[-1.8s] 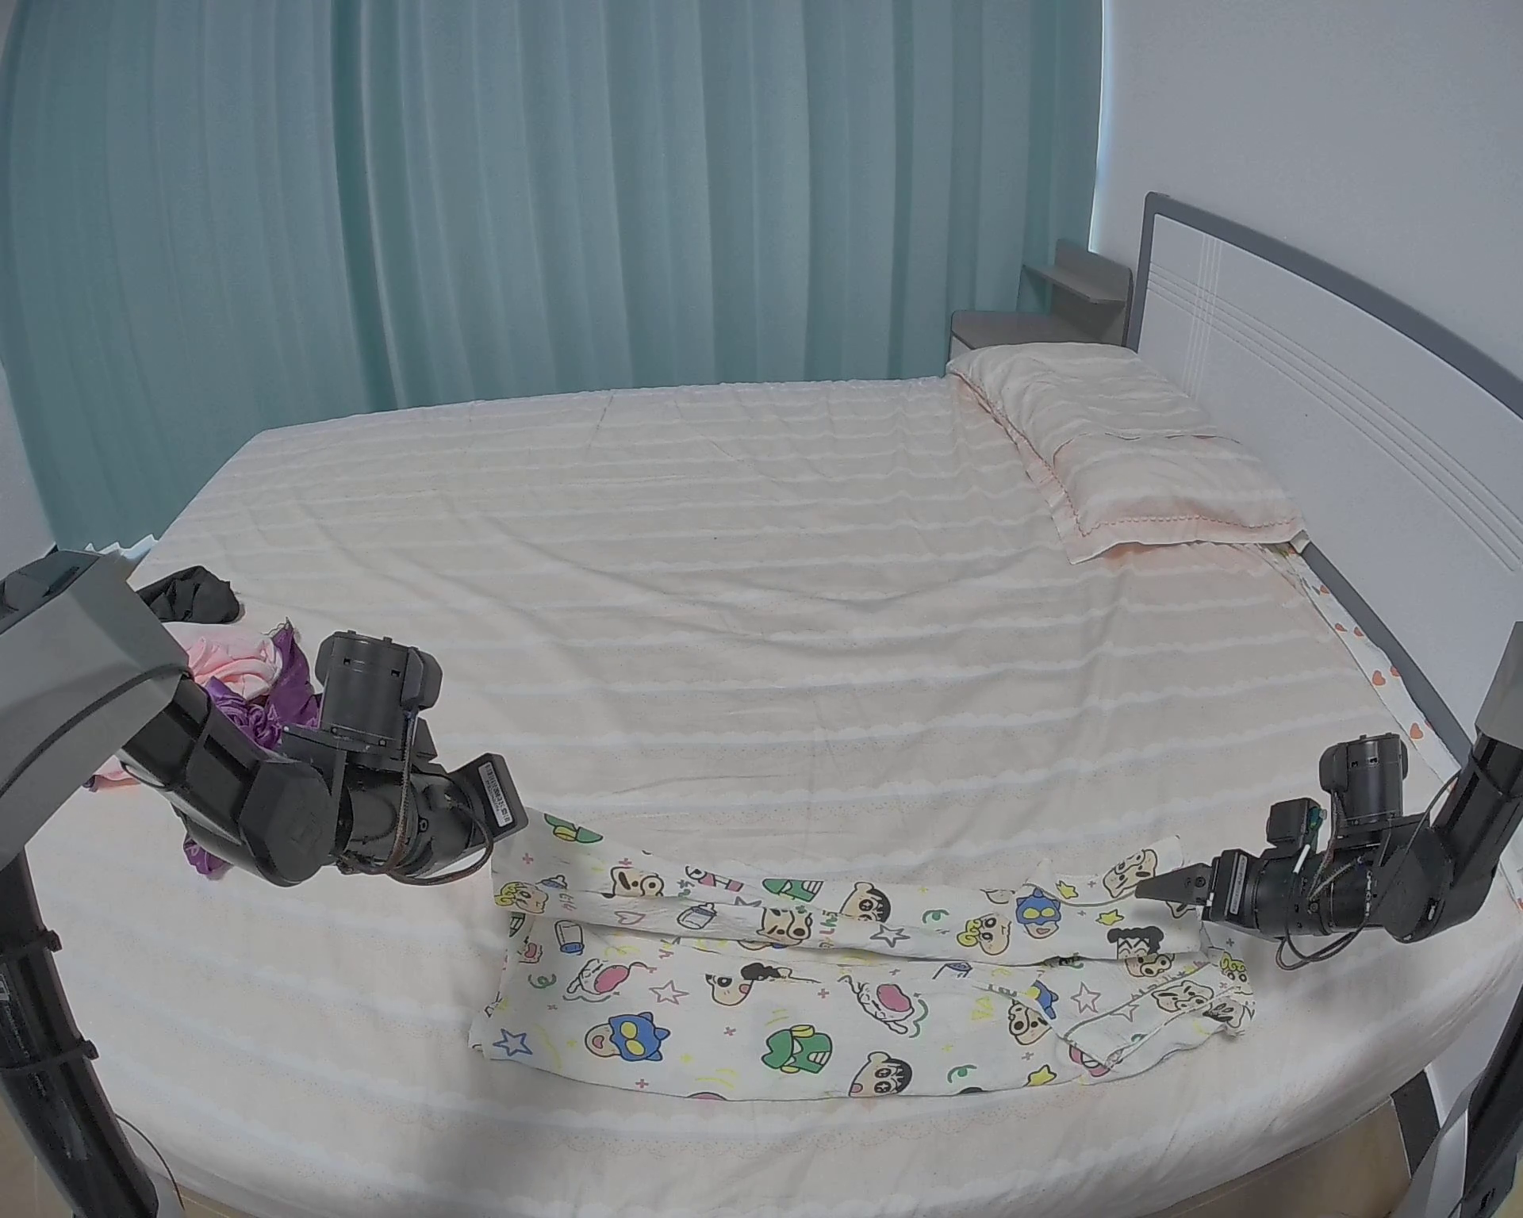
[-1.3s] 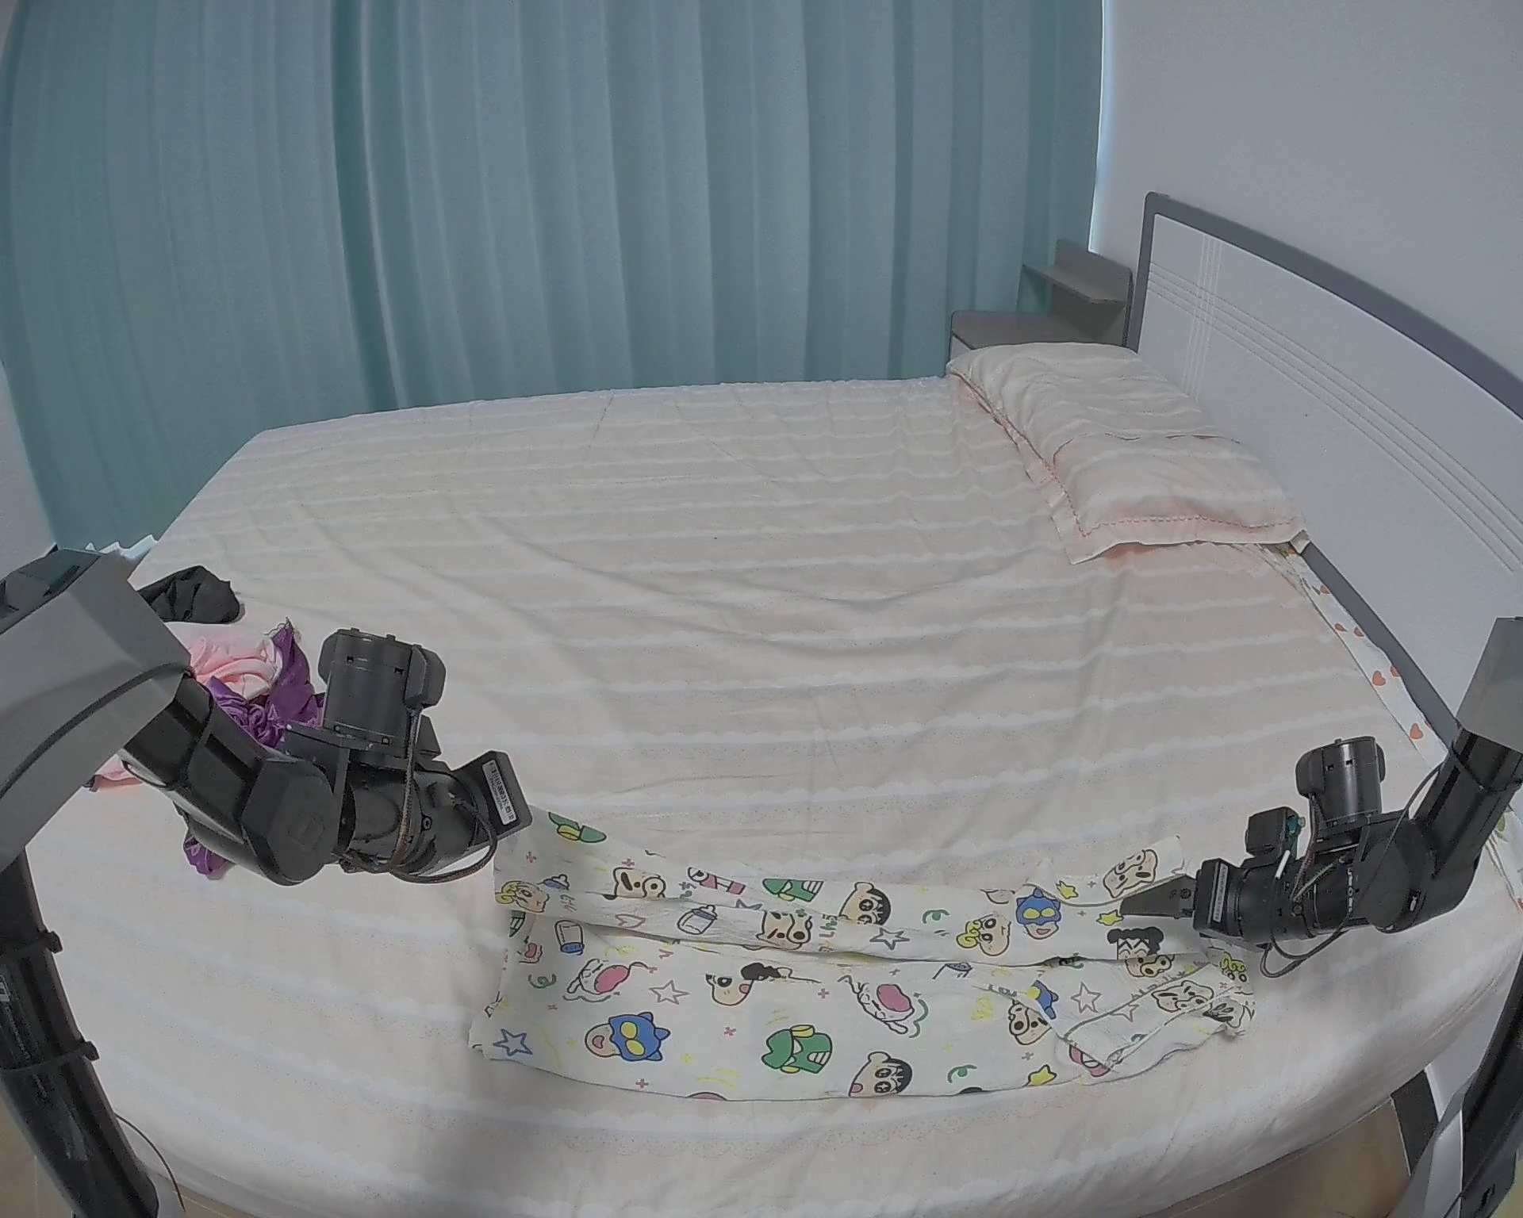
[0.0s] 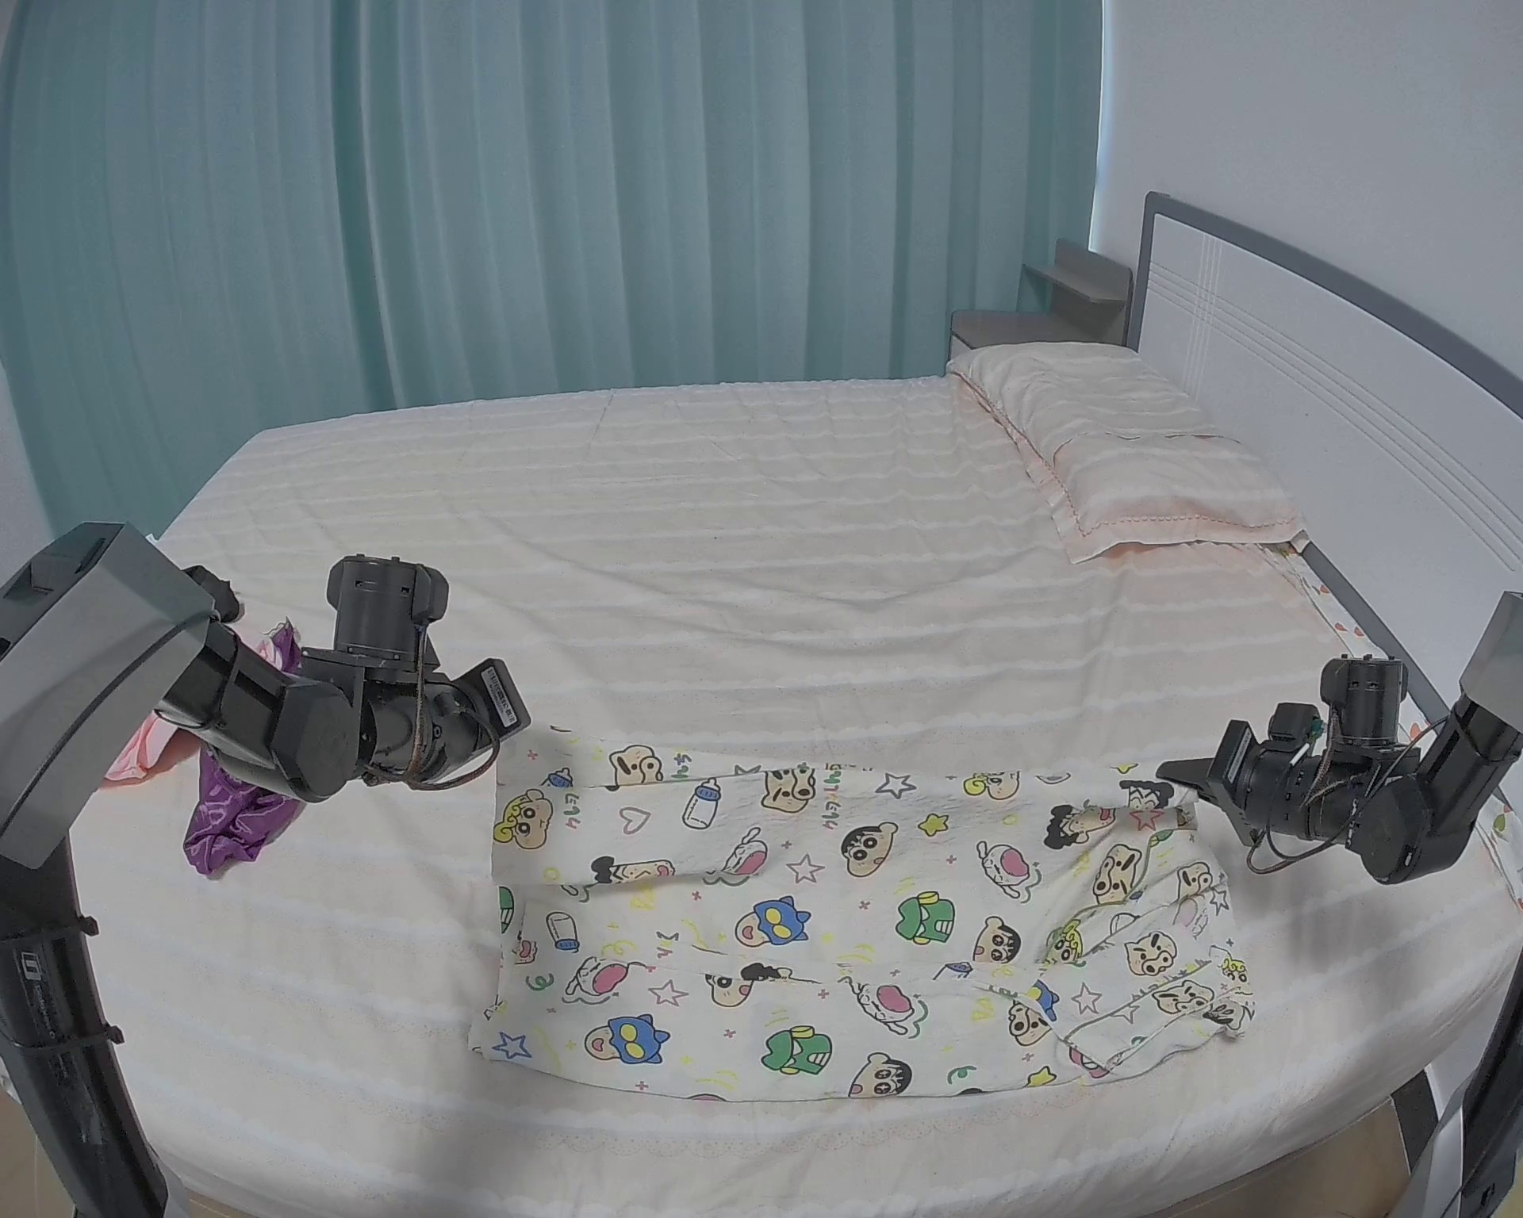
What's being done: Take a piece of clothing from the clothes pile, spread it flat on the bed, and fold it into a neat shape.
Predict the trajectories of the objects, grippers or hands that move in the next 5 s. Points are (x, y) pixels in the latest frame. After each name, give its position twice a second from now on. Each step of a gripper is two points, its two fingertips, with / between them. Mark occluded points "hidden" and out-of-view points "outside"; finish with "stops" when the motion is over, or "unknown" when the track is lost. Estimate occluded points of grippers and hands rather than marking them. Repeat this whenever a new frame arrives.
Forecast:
white cartoon-print garment: (850, 923) (850, 943) (851, 962) (852, 977) stops
robot's left gripper: (503, 728)/(506, 726) (500, 728)/(503, 726) (496, 777)/(500, 775) (499, 860)/(503, 859) (474, 906)/(550, 893) (437, 926)/(533, 899) (446, 948)/(518, 887) (451, 972)/(516, 907) (453, 985)/(517, 921) (472, 945)/(556, 901) (495, 953)/(592, 928)
robot's right gripper: (1162, 771)/(1164, 773) (1163, 788)/(1164, 790) (1160, 857)/(1162, 858) (1159, 921)/(1162, 921) (1128, 958)/(1185, 948) (1156, 897)/(1226, 889) (1100, 830)/(1166, 866) (1062, 836)/(1126, 888) (1087, 789)/(1144, 848) (1090, 806)/(1152, 865) (1086, 807)/(1150, 866)

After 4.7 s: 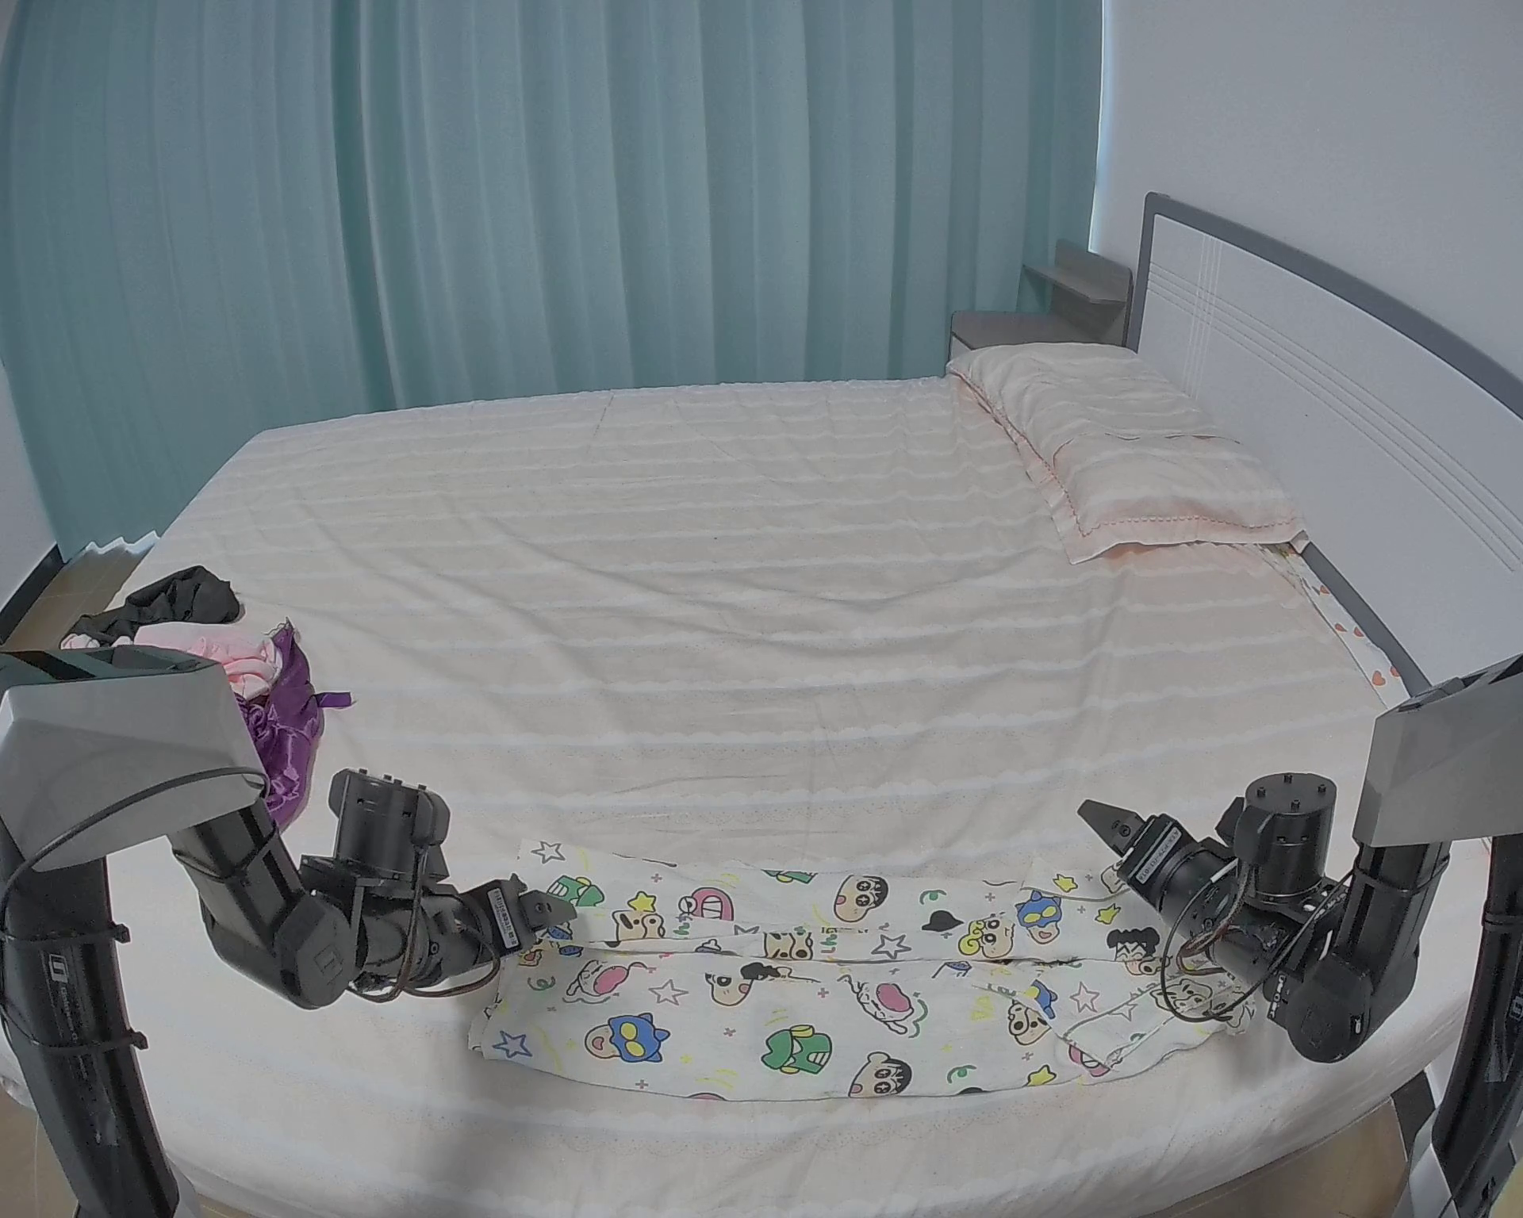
white cartoon-print garment: (852, 975) (852, 975) (852, 975) (852, 975) (852, 975) (849, 975) (840, 975) (784, 973) (649, 963) (495, 950) (496, 956)
robot's left gripper: (477, 946)/(570, 914) (500, 963)/(601, 949) (496, 972)/(598, 963) (473, 919)/(572, 896) (507, 940)/(607, 924) (517, 957)/(589, 953) (526, 945)/(532, 945) (447, 919)/(453, 917) (287, 874)/(292, 872) (131, 829)/(134, 826) (237, 831)/(243, 829)

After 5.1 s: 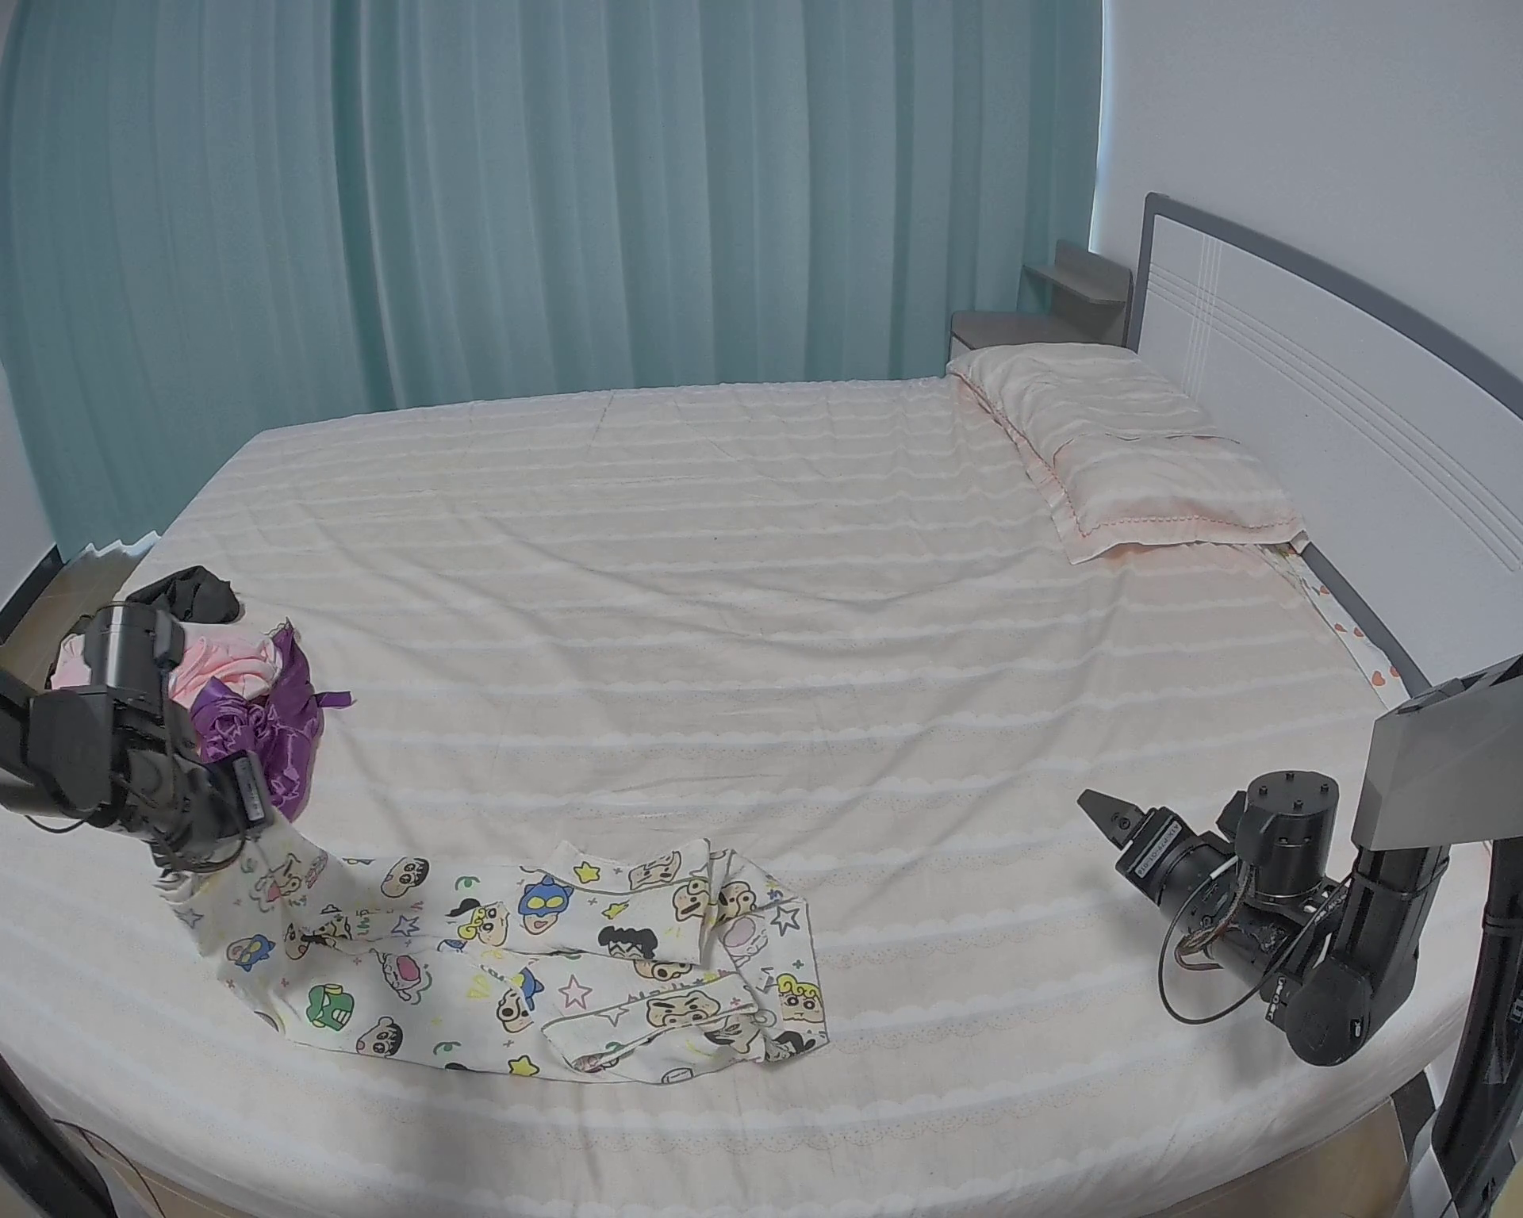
white cartoon-print garment: (504, 959) (585, 968) (595, 962) (597, 959) (599, 954) (607, 932) (621, 914) (655, 916) (737, 921) (791, 933) (802, 935)
robot's left gripper: (276, 832)/(282, 830) (547, 865)/(555, 863) (646, 898)/(653, 897) (615, 923)/(737, 895) (508, 938)/(631, 897) (441, 961)/(524, 884) (435, 989)/(512, 910) (431, 989)/(500, 904) (431, 1004)/(497, 919) (455, 1012)/(509, 925) (459, 1034)/(516, 950)
robot's right gripper: (1087, 797)/(1150, 857) (1087, 797)/(1150, 856) (1087, 797)/(1150, 856) (1087, 798)/(1150, 857) (1087, 800)/(1150, 859) (1085, 810)/(1150, 866) (1076, 826)/(1144, 879) (1074, 828)/(1143, 881) (1065, 823)/(1136, 873) (948, 944)/(1045, 928) (898, 979)/(996, 947)

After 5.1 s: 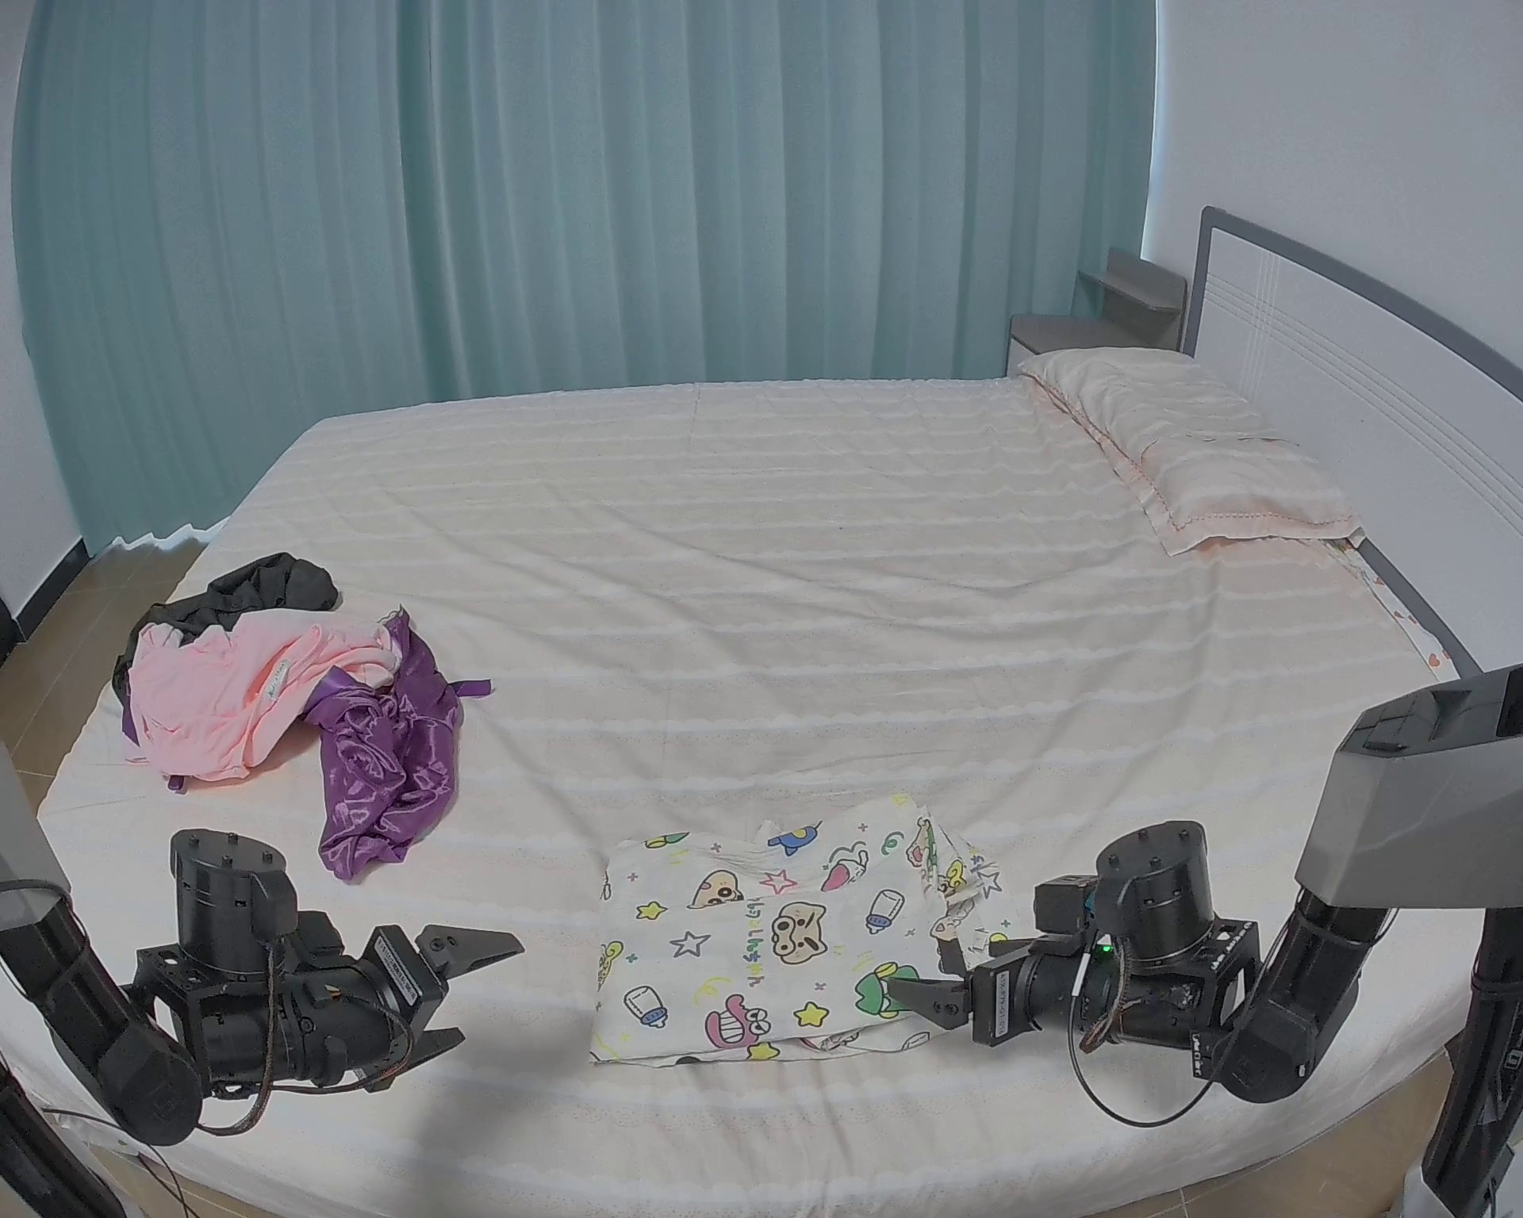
robot's right gripper: (890, 978)/(988, 945) (893, 984)/(948, 963) (961, 984)/(965, 983) (998, 983)/(1005, 981) (900, 966)/(992, 938) (930, 980)/(940, 976) (981, 994)/(986, 993) (962, 1006)/(1021, 985) (913, 808)/(1004, 801) (898, 803)/(982, 806) (915, 820)/(925, 821)

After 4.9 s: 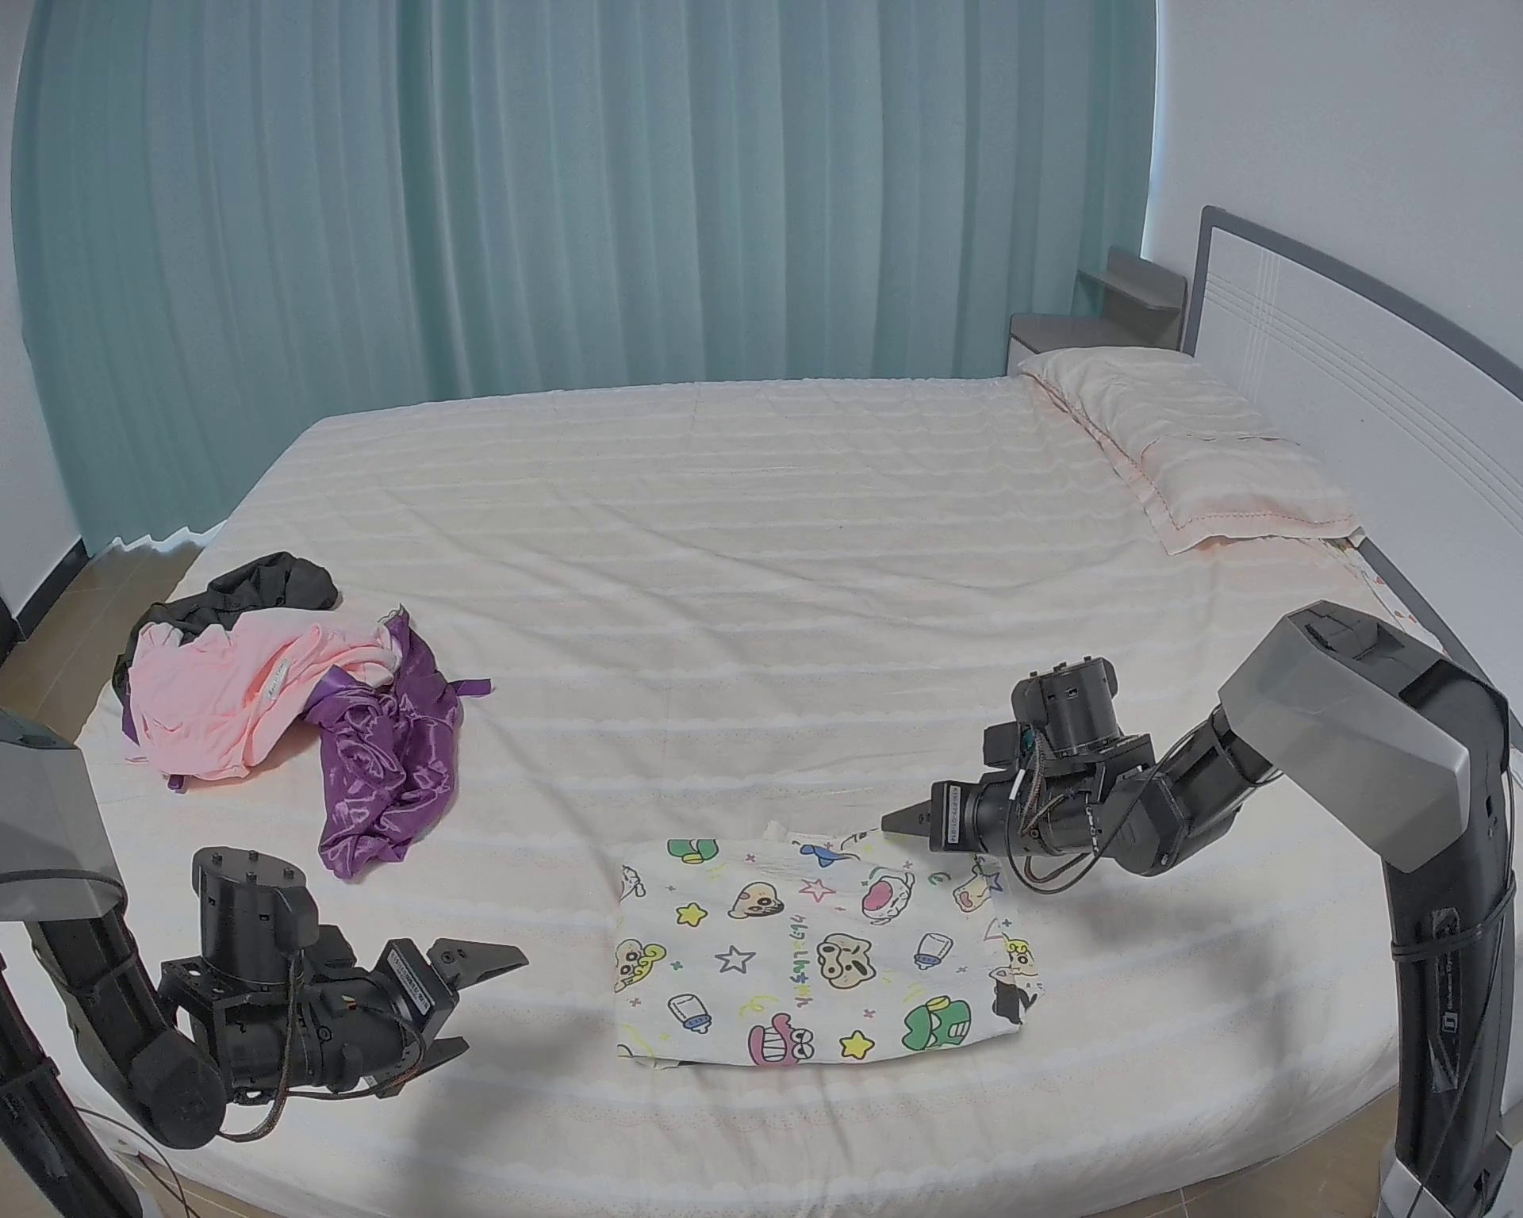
robot's left gripper: (464, 1044)/(521, 963) (463, 1046)/(520, 966) (462, 1046)/(520, 966) (464, 1043)/(522, 962) (535, 940)/(605, 866) (611, 938)/(702, 893) (626, 941)/(722, 902) (678, 934)/(686, 931) (673, 925)/(680, 921) (668, 927)/(674, 924) (656, 919)/(663, 915)
robot's right gripper: (902, 820)/(934, 822) (953, 803)/(957, 803) (978, 796)/(982, 798) (968, 805)/(1037, 834) (968, 856)/(1041, 888) (935, 901)/(1010, 926) (925, 905)/(999, 927) (947, 918)/(952, 919) (959, 907)/(964, 908) stops

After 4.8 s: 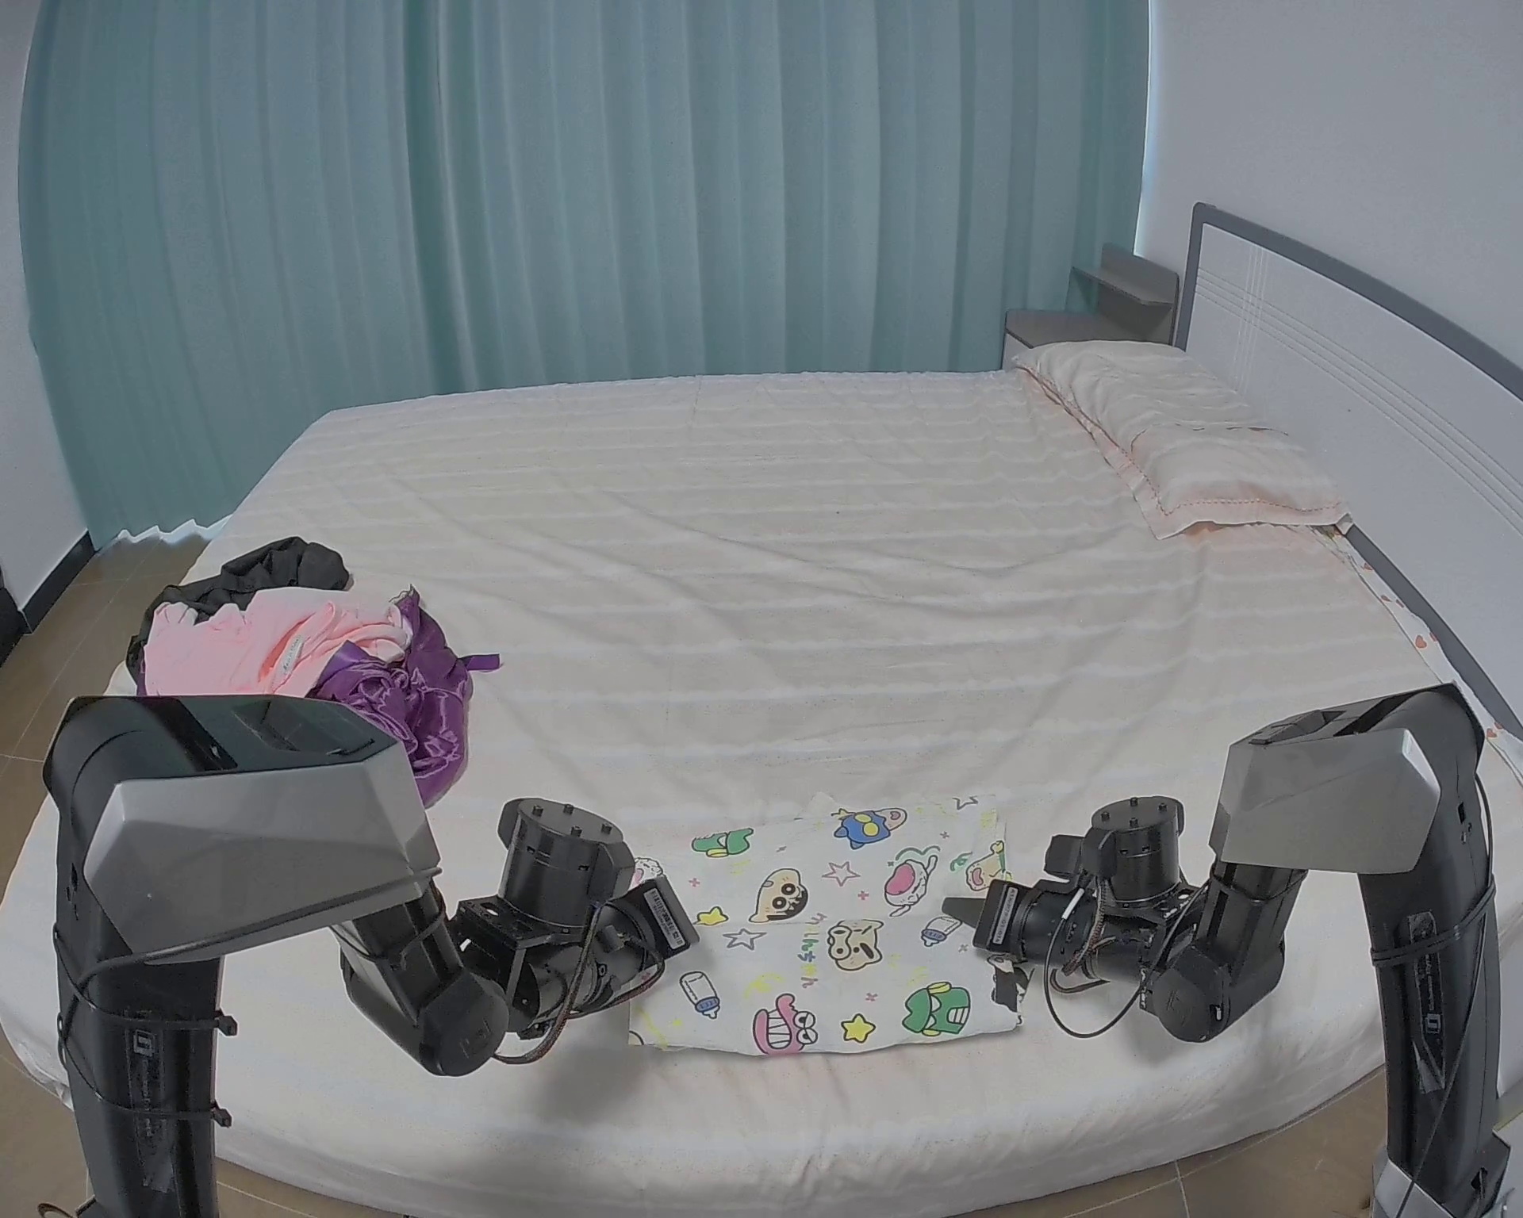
white cartoon-print garment: (826, 928) (821, 928) (833, 923) (830, 923) (866, 936) (893, 945) (906, 948) (915, 950) stops
robot's left gripper: (659, 917)/(665, 913) (646, 913)/(653, 910) (640, 910)/(645, 907) (637, 911)/(642, 908) (629, 915)/(632, 913) (631, 925)/(637, 923) (588, 944)/(682, 903) stops
robot's right gripper: (958, 899)/(964, 901) (958, 902)/(964, 903) (964, 892)/(969, 894) (964, 892)/(970, 894) (977, 906)/(982, 908) (982, 912)/(995, 915) (993, 941)/(1073, 951) (1032, 935)/(1122, 935) (1087, 957)/(1177, 944) (1080, 825)/(1162, 844) (996, 802)/(1074, 828)

